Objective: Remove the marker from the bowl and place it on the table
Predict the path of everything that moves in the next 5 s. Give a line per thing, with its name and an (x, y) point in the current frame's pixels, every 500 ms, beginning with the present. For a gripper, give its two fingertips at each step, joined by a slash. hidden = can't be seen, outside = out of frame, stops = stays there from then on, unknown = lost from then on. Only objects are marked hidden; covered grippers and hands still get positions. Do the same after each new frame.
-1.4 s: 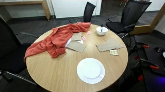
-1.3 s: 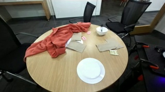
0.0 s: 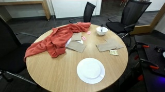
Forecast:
gripper: outside outside (116, 6)/(106, 7) (113, 10)/(103, 10) (113, 11)/(104, 11) (113, 15)/(104, 16) (109, 19)/(101, 20) (106, 23)/(101, 23) (105, 27)/(101, 27) (105, 28)/(101, 29) (104, 29)/(101, 30)

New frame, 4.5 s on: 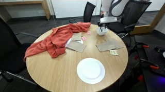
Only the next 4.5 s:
black marker: (102, 29) (102, 29) (102, 29) (101, 27) (100, 25) (99, 25) (99, 32) (100, 40) (98, 46) (97, 51)
gripper: (105, 28)/(101, 29) (104, 29)/(101, 30) (102, 30)/(101, 30) (102, 28)/(100, 28) (100, 23)/(99, 23) (99, 24)/(97, 24) (99, 32)/(98, 33) (101, 41)/(100, 42) (99, 47)/(98, 48) (98, 51)/(98, 52)

